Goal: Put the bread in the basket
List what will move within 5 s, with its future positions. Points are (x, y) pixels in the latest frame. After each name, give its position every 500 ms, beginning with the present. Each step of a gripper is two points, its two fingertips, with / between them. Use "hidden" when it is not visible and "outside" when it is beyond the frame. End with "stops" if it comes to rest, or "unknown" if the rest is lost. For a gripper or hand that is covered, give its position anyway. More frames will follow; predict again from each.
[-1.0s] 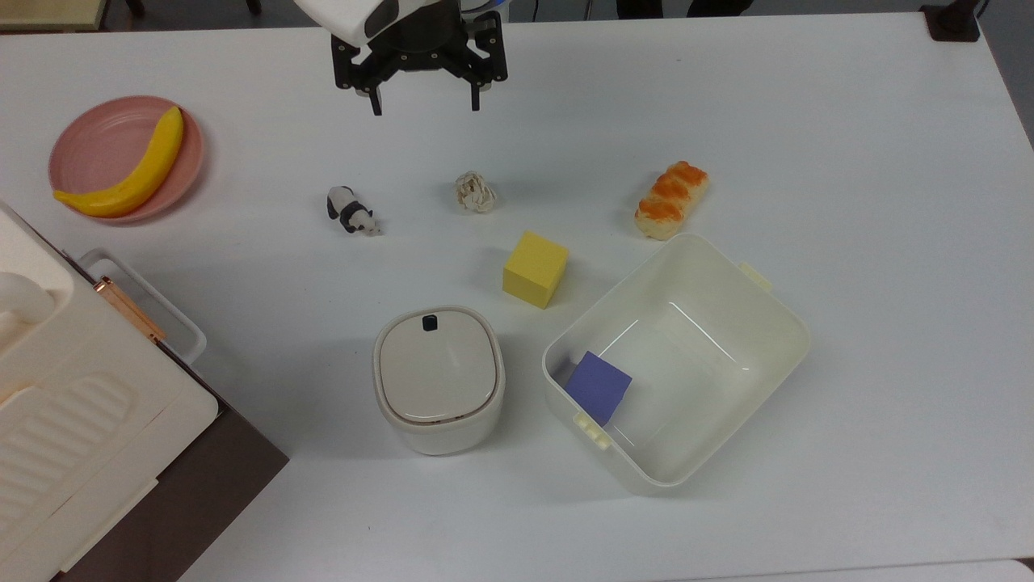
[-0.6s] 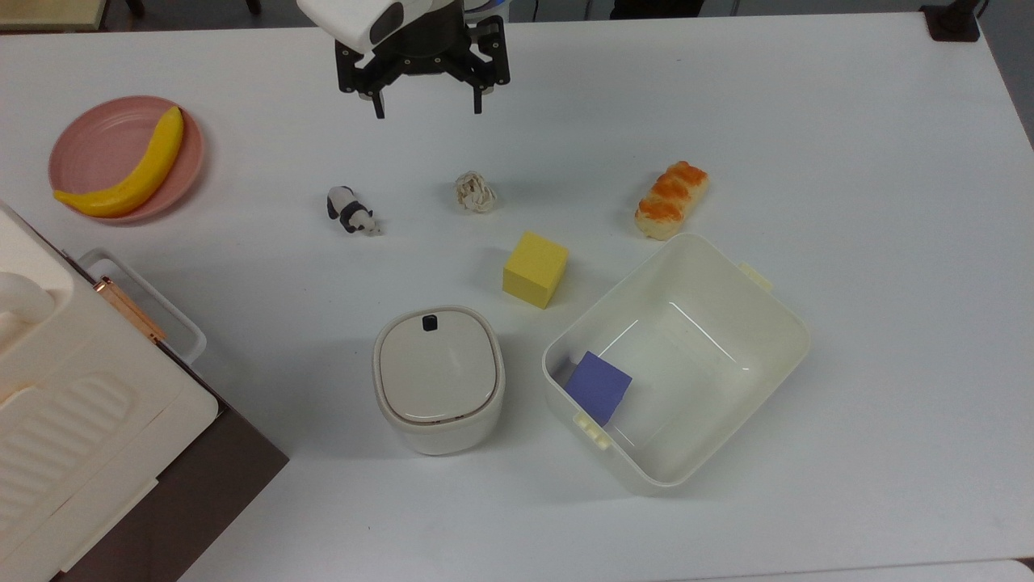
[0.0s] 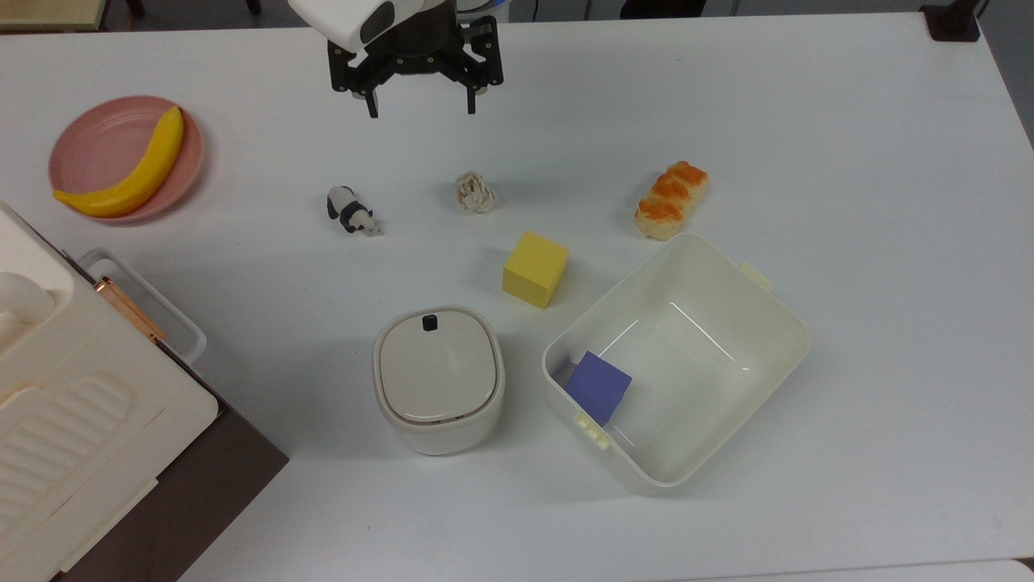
golden bread loaf: (670, 200) (670, 200) (670, 200) (670, 200) (670, 200) (673, 205) (682, 215) (679, 225) (704, 388) (690, 408) (683, 411)
gripper: (378, 110)/(467, 107) (385, 116)/(473, 112) (412, 119)/(498, 114) (533, 112)/(614, 112) (665, 154)/(731, 166) (646, 199)/(703, 212) (683, 206)/(698, 209) (691, 203)/(705, 206) (632, 266)/(705, 292) (601, 244)/(681, 269) (462, 157)/(547, 168)

